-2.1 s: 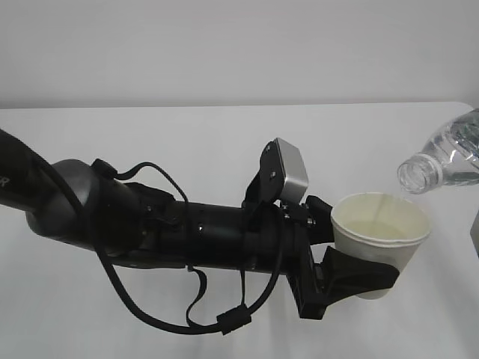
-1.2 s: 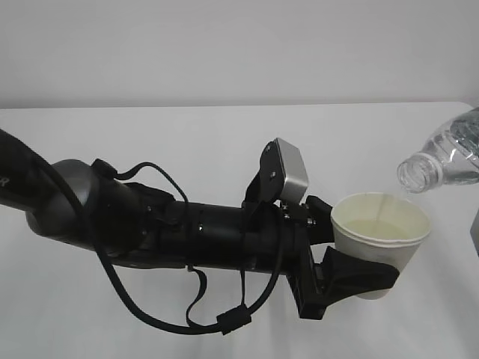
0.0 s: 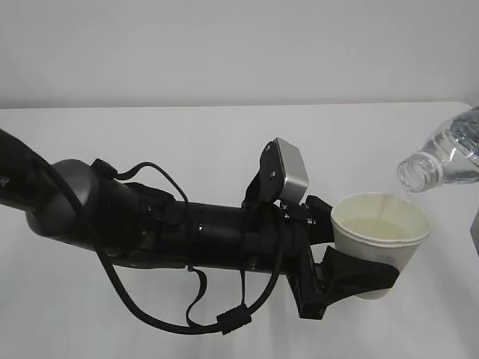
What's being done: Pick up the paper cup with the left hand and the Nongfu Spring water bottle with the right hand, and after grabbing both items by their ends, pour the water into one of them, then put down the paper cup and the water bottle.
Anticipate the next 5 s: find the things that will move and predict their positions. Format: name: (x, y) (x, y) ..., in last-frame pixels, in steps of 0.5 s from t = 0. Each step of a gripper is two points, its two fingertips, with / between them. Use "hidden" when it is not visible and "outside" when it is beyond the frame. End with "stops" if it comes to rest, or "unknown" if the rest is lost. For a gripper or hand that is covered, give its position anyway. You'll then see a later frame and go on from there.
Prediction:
white paper cup: (379, 244) (379, 244) (378, 244) (378, 244) (375, 240) (372, 239) (372, 239) (371, 230) (370, 229) (360, 219) (350, 209)
clear water bottle with green label: (452, 151) (452, 151) (452, 151) (452, 148) (455, 139) (461, 122) (470, 101) (476, 112) (474, 142) (469, 153) (463, 163)
robot's left gripper: (383, 242)/(402, 279) (383, 242)/(402, 279) (383, 242)/(402, 279) (382, 242)/(401, 279) (378, 236)/(399, 270) (374, 237)/(395, 271) (375, 236)/(395, 270) (374, 228)/(396, 259) (374, 227)/(396, 258) (372, 225)/(394, 255) (360, 207)/(380, 235)
robot's right gripper: (475, 133)/outside (475, 133)/outside (475, 133)/outside (474, 134)/outside (471, 134)/outside (467, 129)/outside (466, 126)/outside (466, 121)/outside (470, 115)/outside (468, 124)/outside (455, 164)/outside

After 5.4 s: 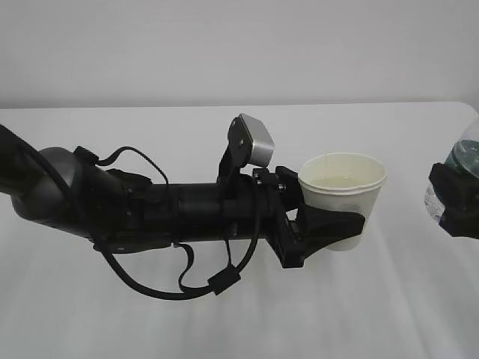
white paper cup: (342, 200) (343, 201) (343, 201) (344, 201) (345, 202) (345, 202) (345, 203) (345, 203) (344, 201) (335, 192) (326, 184)
clear water bottle with green label: (458, 172) (448, 167) (430, 161) (416, 157) (408, 154) (403, 153) (399, 156) stops
robot's left gripper: (348, 199)/(367, 224) (348, 199)/(368, 225) (349, 199)/(368, 225) (351, 197)/(370, 223) (351, 200)/(370, 226) (352, 201)/(371, 227) (352, 201)/(371, 227) (352, 201)/(371, 227) (353, 200)/(372, 226) (350, 194)/(370, 219) (334, 182)/(355, 201)
robot's right gripper: (434, 171)/(469, 168) (414, 185)/(446, 183) (393, 176)/(422, 174) (380, 171)/(407, 169) (373, 168)/(400, 166) (365, 169)/(400, 166) (372, 175)/(409, 172) (390, 189)/(431, 185) (416, 180)/(461, 172) (441, 165)/outside (446, 176)/outside

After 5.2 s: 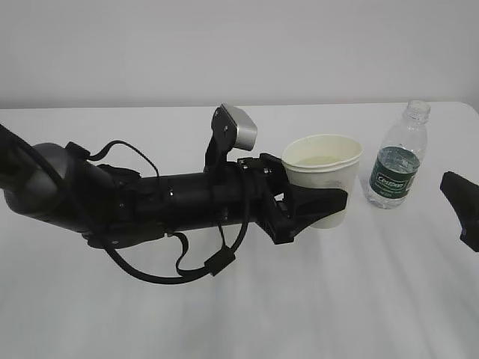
white paper cup: (323, 180) (305, 189) (279, 205) (246, 202) (210, 181) (176, 162) (132, 154) (119, 153) (112, 152) (112, 152) (114, 160)
robot's left gripper: (329, 179)/(349, 198) (313, 188)/(330, 208) (284, 204)/(303, 224) (251, 208)/(272, 226) (211, 175)/(232, 189) (178, 158)/(200, 169) (132, 157)/(156, 163) (112, 148)/(138, 152) (112, 158)/(138, 161) (110, 158)/(136, 160) (115, 164)/(140, 166)
robot's right gripper: (445, 178)/outside (447, 179)/outside (446, 179)/outside (446, 179)/outside (446, 181)/outside (446, 185)/outside (446, 185)/outside (446, 186)/outside (446, 187)/outside (445, 194)/outside (445, 194)/outside

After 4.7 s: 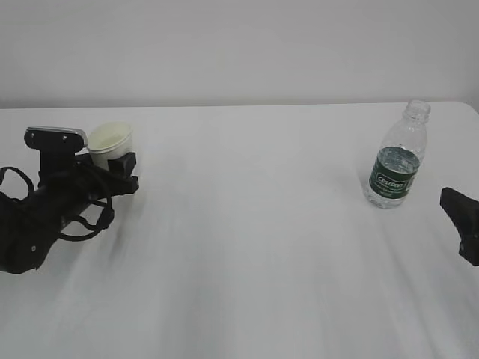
white paper cup: (112, 153) (115, 163) stops
robot's left gripper: (113, 154)/(139, 156) (115, 165)/(140, 167) (112, 162)/(145, 165) (109, 160)/(144, 164) (102, 180)/(137, 183) (86, 199)/(123, 203) (85, 166)/(120, 171) (68, 119)/(106, 125) (42, 96)/(83, 102) (4, 79)/(48, 85) outside/(9, 90)
robot's right gripper: (445, 194)/outside (445, 194)/outside (445, 194)/outside (445, 195)/outside (445, 195)/outside (445, 194)/outside (445, 170)/outside (450, 122)/outside outside outside outside

